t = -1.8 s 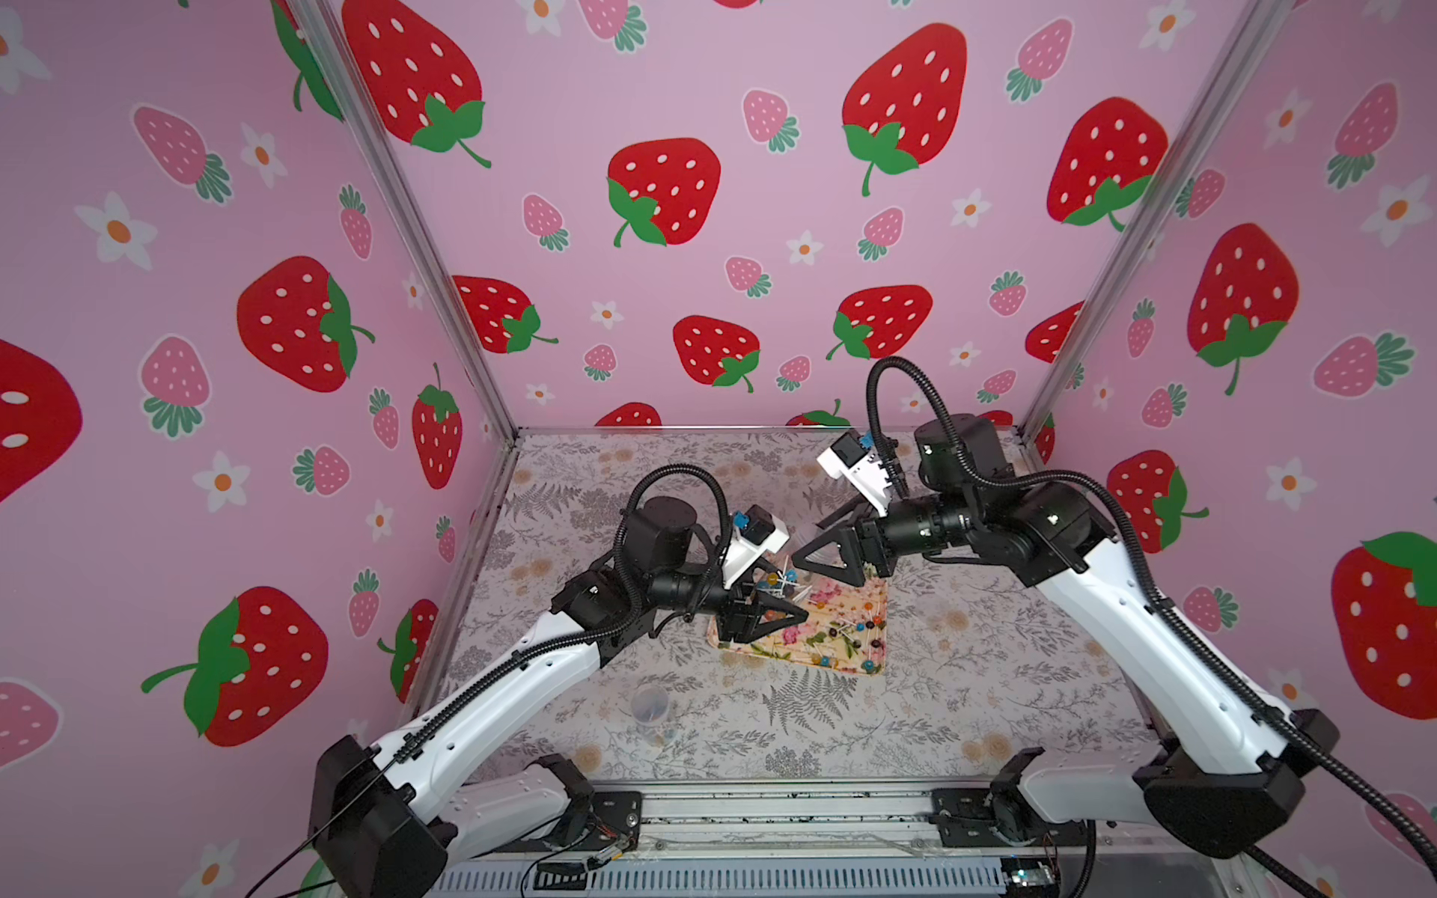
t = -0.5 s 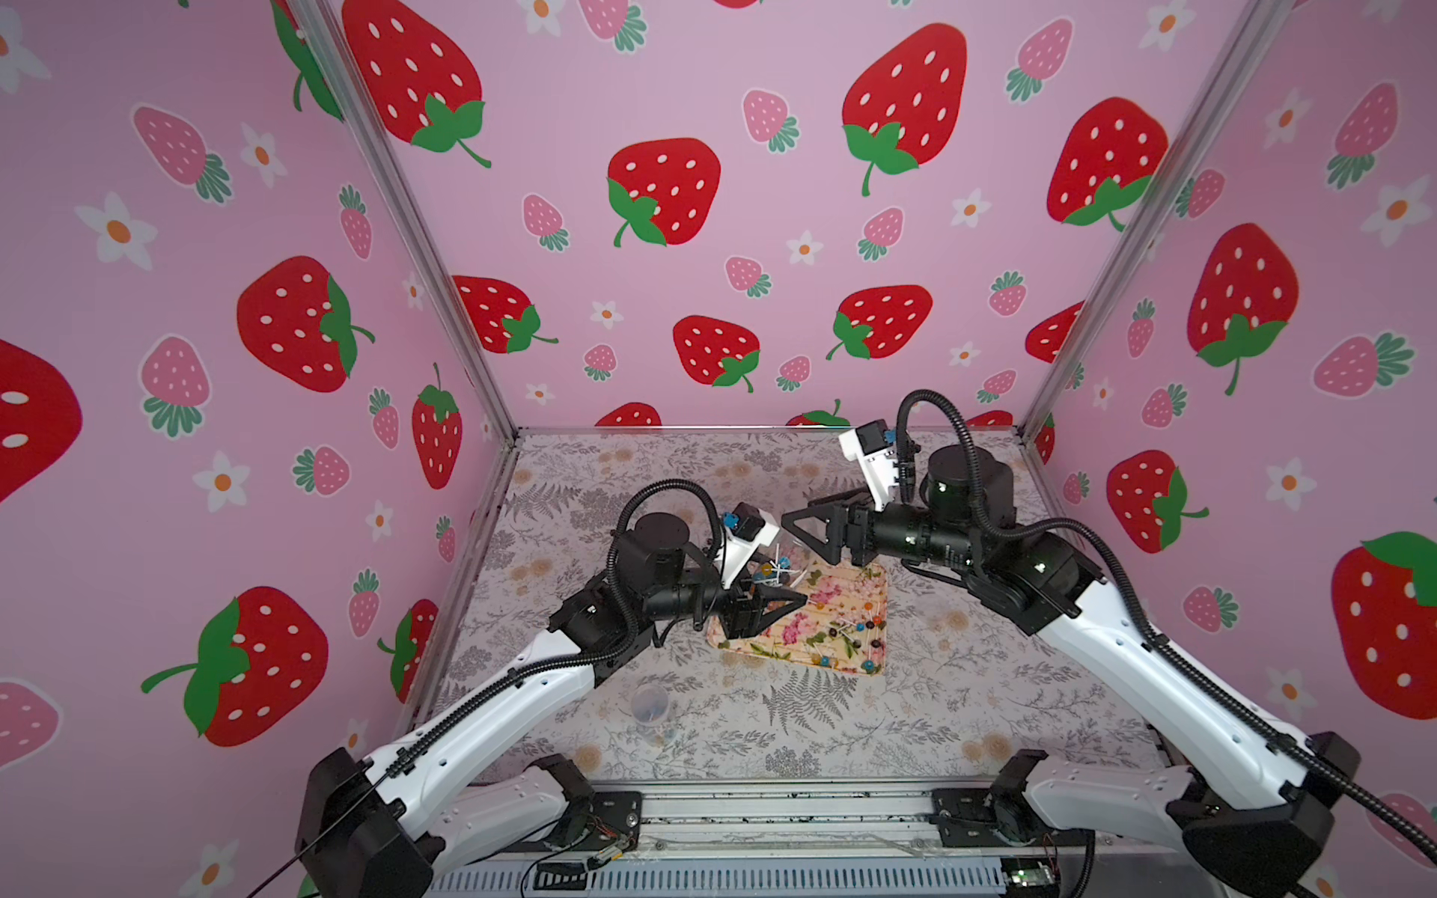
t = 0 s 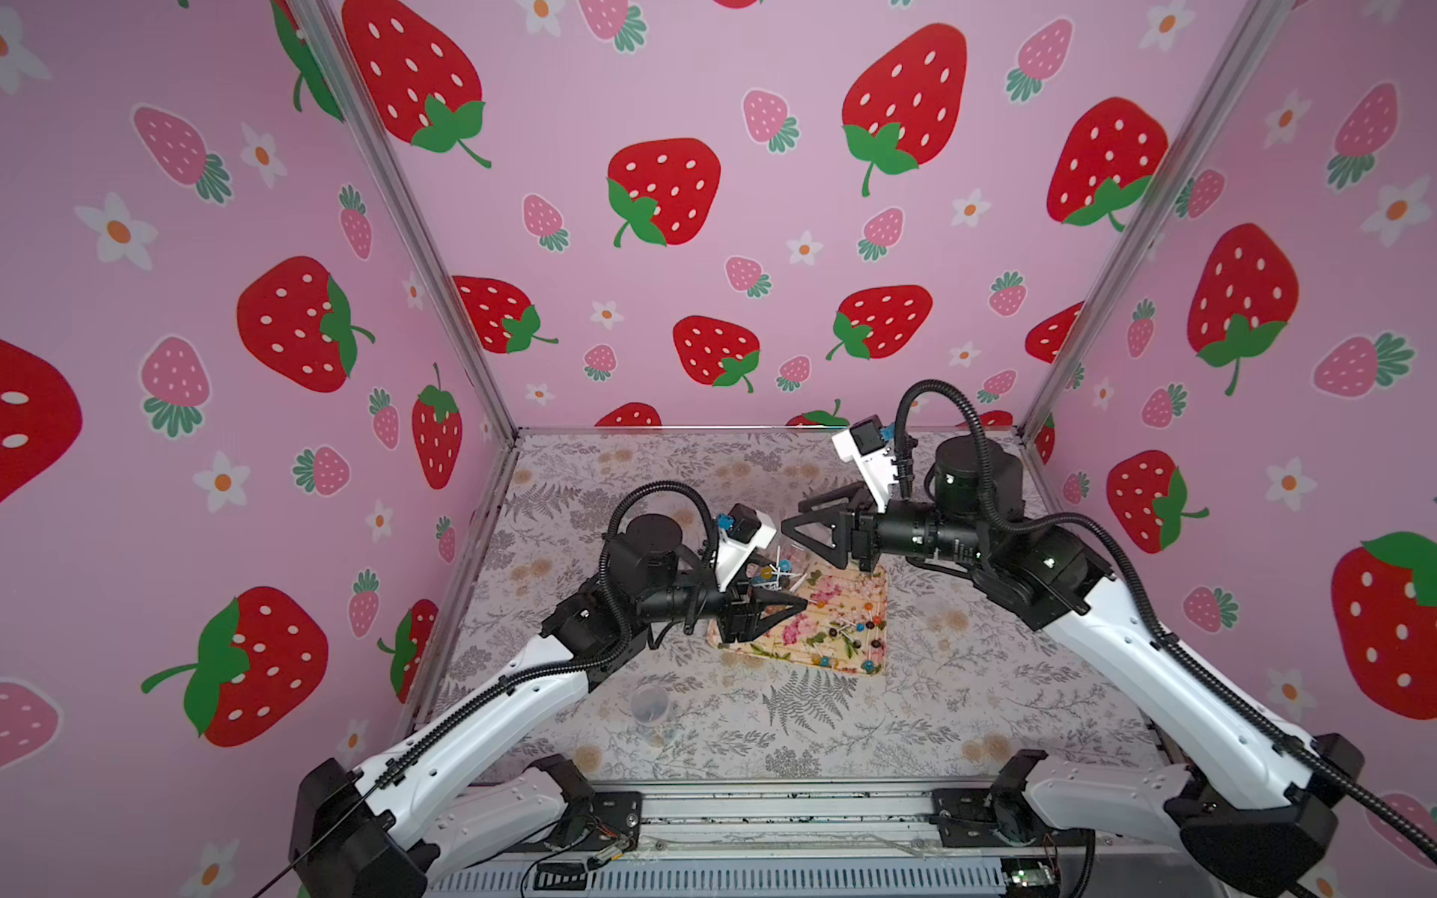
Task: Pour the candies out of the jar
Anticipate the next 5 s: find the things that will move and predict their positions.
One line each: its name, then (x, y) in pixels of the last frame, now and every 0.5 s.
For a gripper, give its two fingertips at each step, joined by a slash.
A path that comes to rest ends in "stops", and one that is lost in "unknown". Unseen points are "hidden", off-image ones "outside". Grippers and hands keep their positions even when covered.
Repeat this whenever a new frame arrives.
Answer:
robot's right gripper: (785, 524)/(800, 507) (788, 527)/(785, 493) (788, 532)/(781, 495) (803, 518)/(812, 465) (779, 524)/(815, 491) (769, 526)/(807, 498) (767, 524)/(790, 505) (781, 538)/(789, 509) (795, 549)/(790, 509) (800, 556)/(796, 486) (804, 500)/(831, 466)

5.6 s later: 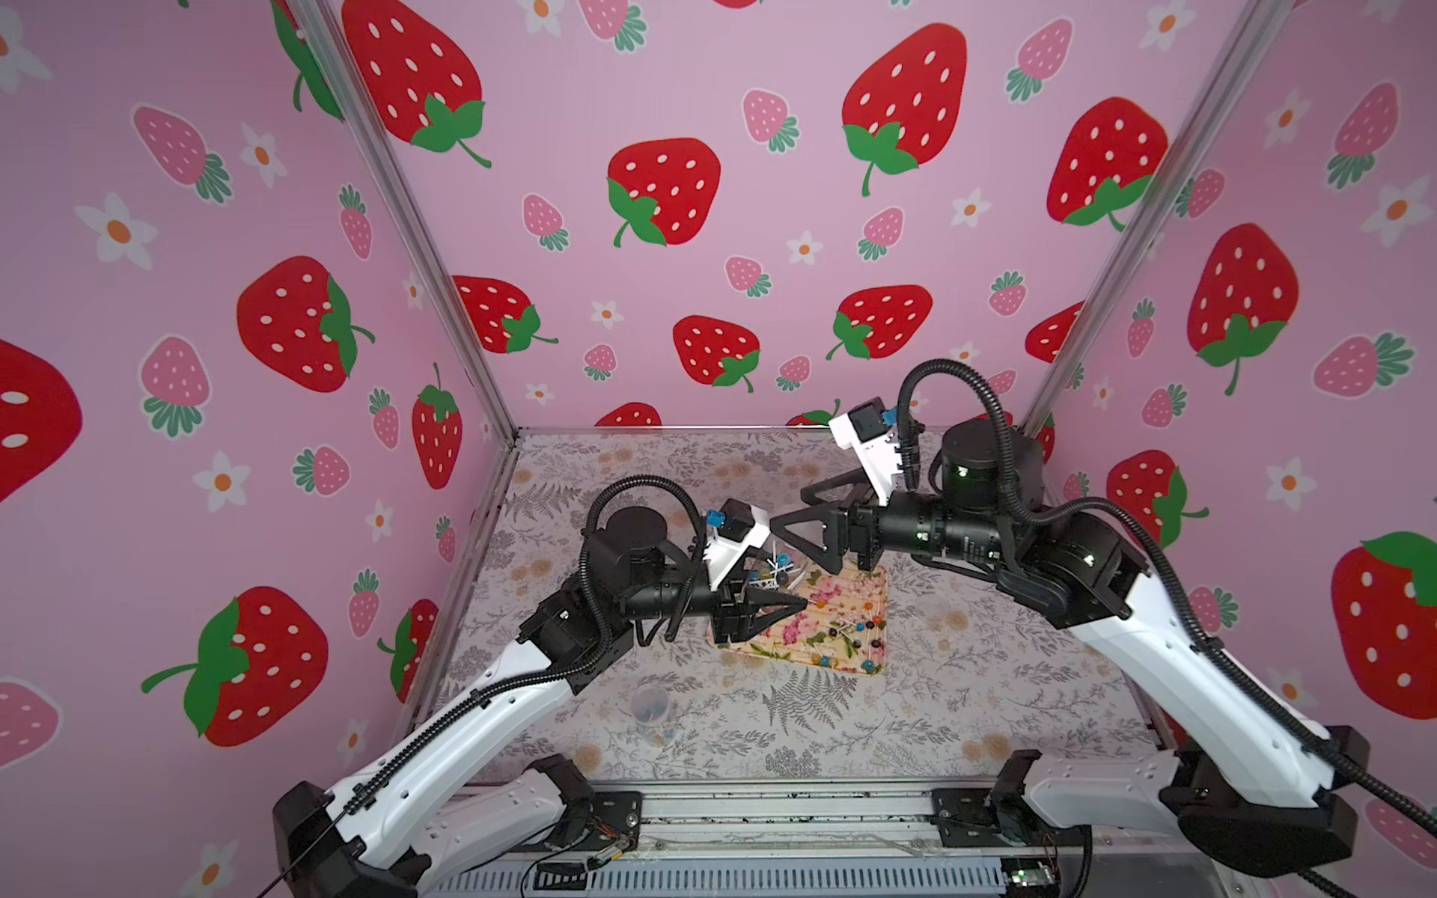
robot's right gripper: (772, 524)/(801, 496) (773, 526)/(796, 502) (778, 529)/(793, 504) (794, 547)/(789, 507) (798, 543)/(788, 487) (815, 513)/(820, 453) (799, 507)/(826, 474) (774, 521)/(805, 490) (771, 529)/(796, 502) (772, 532)/(790, 510) (791, 538)/(792, 502)

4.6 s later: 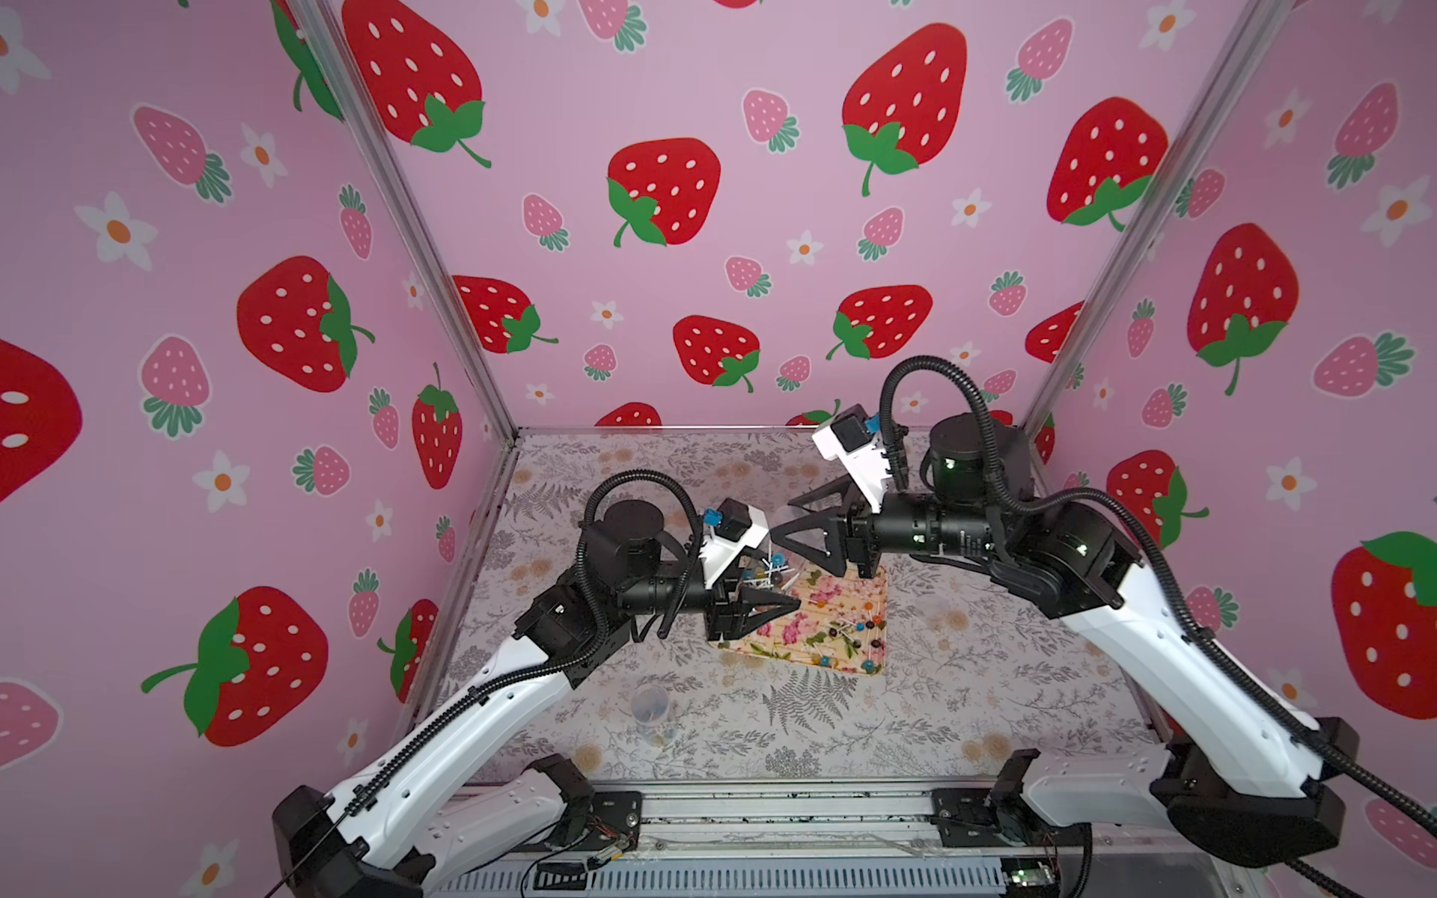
robot's right gripper: (775, 533)/(790, 508) (794, 539)/(791, 500) (797, 538)/(792, 492) (818, 552)/(811, 472) (818, 504)/(839, 454) (806, 502)/(834, 470) (777, 526)/(805, 497) (782, 529)/(799, 505) (795, 538)/(794, 502) (798, 538)/(791, 493) (812, 517)/(817, 457)

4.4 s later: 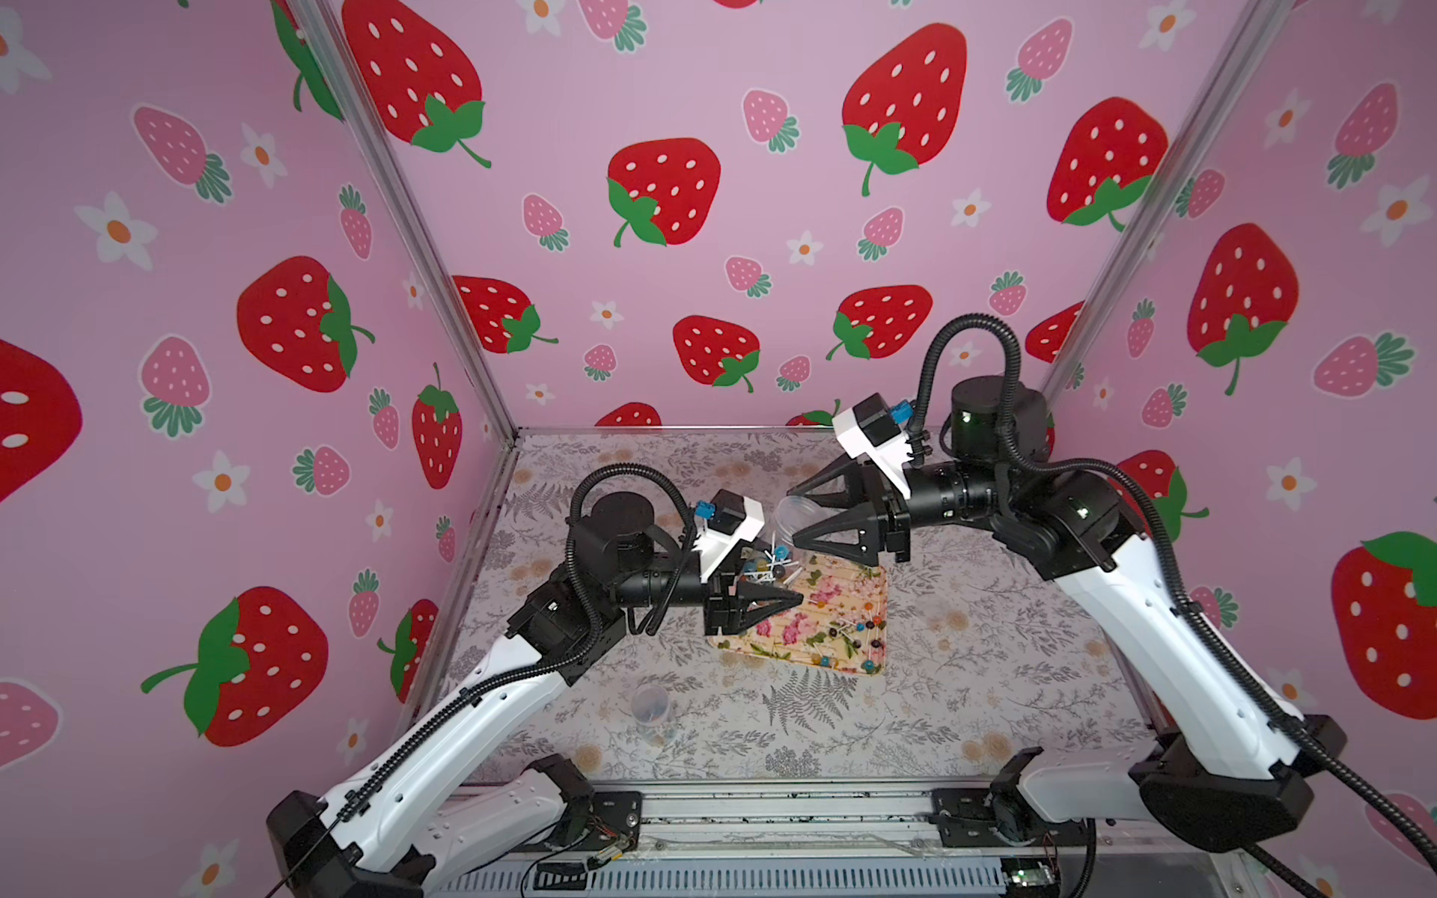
clear plastic candy jar: (772, 559) (771, 558) (769, 558) (768, 557) (768, 558) (768, 559) (765, 561) (758, 565) (751, 569) (746, 576) (746, 581)
clear round jar lid: (797, 516) (796, 516) (794, 515) (793, 514) (795, 514) (797, 514) (809, 508) (855, 509) (903, 587) (921, 642) (910, 651)
robot's left gripper: (792, 559)/(800, 596) (787, 557)/(797, 595) (787, 553)/(798, 590) (786, 557)/(798, 592) (786, 556)/(798, 592) (786, 559)/(797, 595) (785, 563)/(795, 600) (775, 569)/(784, 608) (767, 574)/(777, 614) (763, 579)/(773, 619) (761, 588)/(771, 627)
robot's right gripper: (797, 538)/(791, 498) (813, 532)/(810, 464) (798, 497)/(821, 460) (781, 517)/(806, 477) (777, 524)/(800, 489) (786, 530)/(796, 494) (809, 533)/(806, 483) (841, 523)/(857, 481) (889, 592)/(920, 577) (911, 642)/(945, 637) (901, 650)/(935, 647)

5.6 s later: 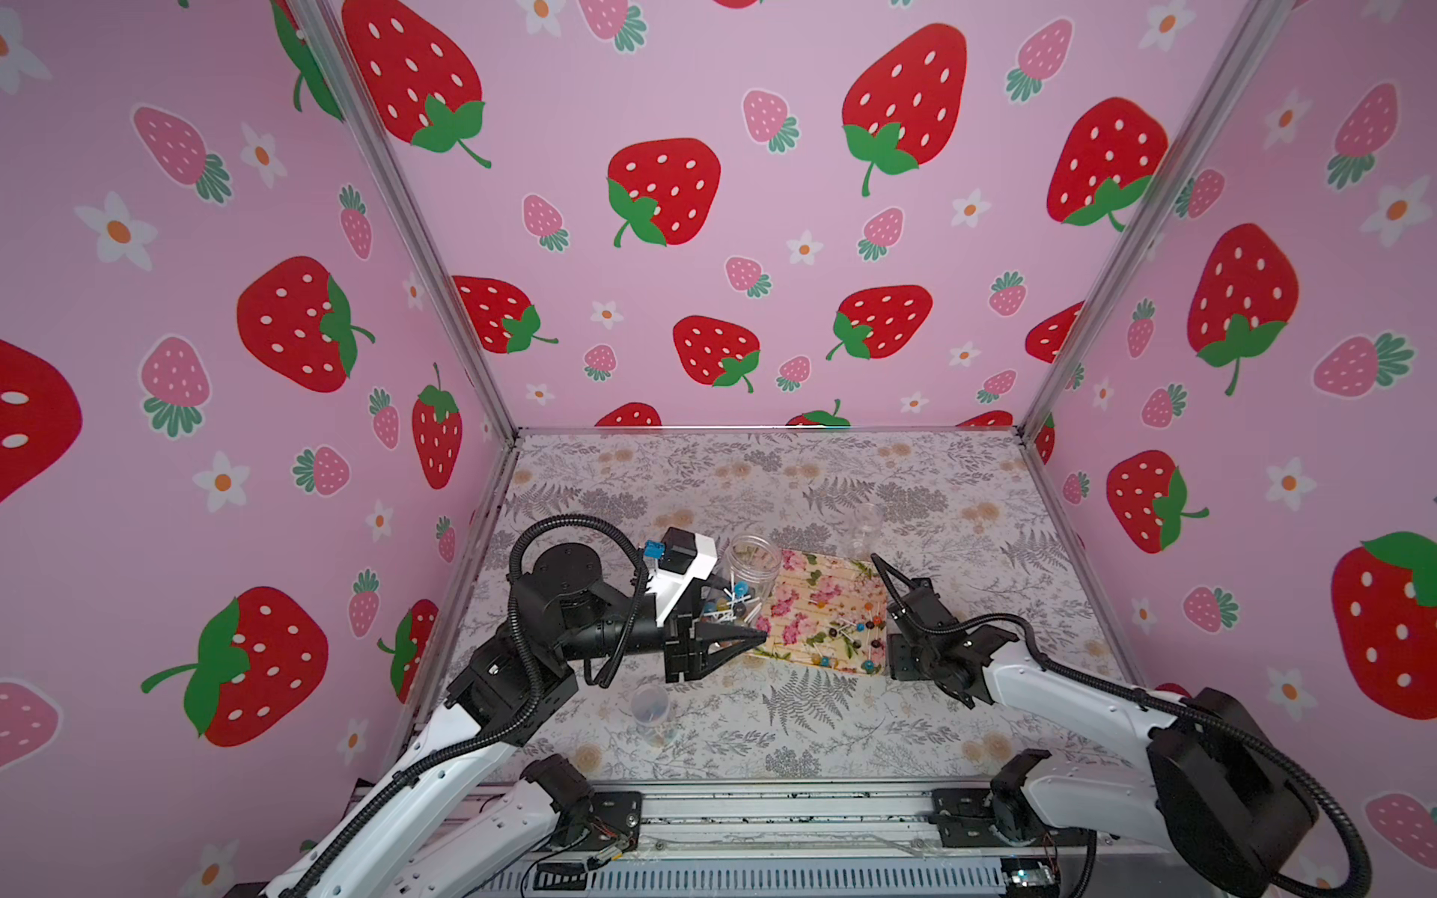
clear plastic candy jar: (739, 588) (739, 588) (743, 593) (750, 596) (759, 603) (768, 606) stops
robot's left gripper: (755, 595)/(764, 634) (754, 597)/(763, 635) (757, 603)/(767, 639) (759, 606)/(770, 640) (765, 620)/(778, 645) (764, 636)/(782, 652) (757, 626)/(779, 643) (757, 621)/(779, 640) (749, 625)/(769, 649) (744, 616)/(761, 643) (740, 603)/(751, 634)
robot's right gripper: (895, 652)/(935, 651) (891, 641)/(944, 642) (901, 630)/(958, 632) (907, 628)/(967, 629) (909, 625)/(969, 625) (919, 623)/(978, 623) (922, 628)/(979, 629) (933, 644)/(990, 646) stops

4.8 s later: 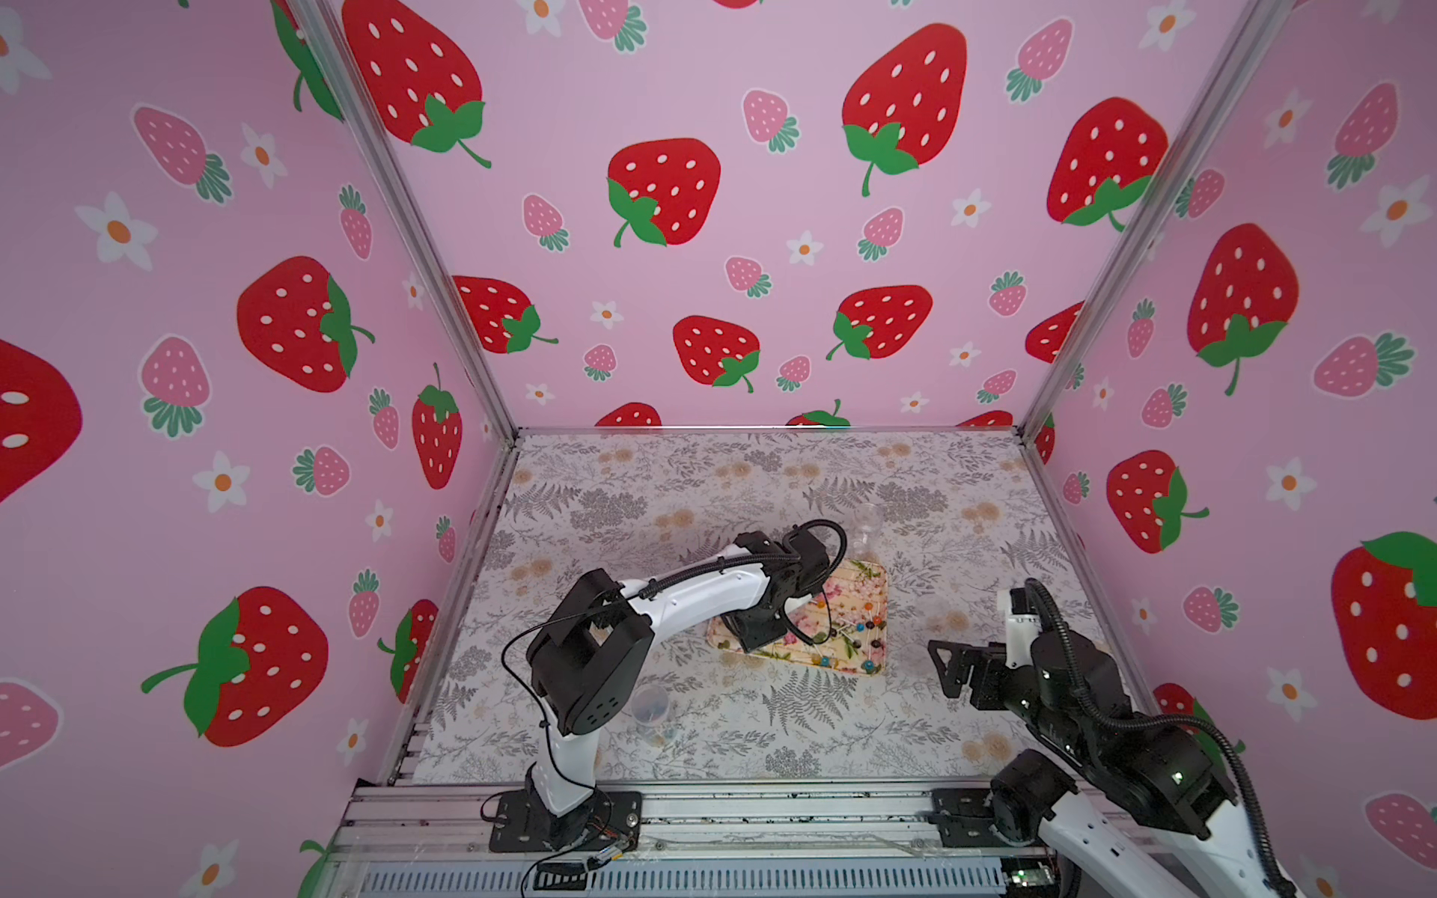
robot's left gripper: (740, 613)/(753, 643) (741, 599)/(746, 631) (744, 588)/(743, 621) (743, 587)/(739, 620) (738, 589)/(731, 621) stops

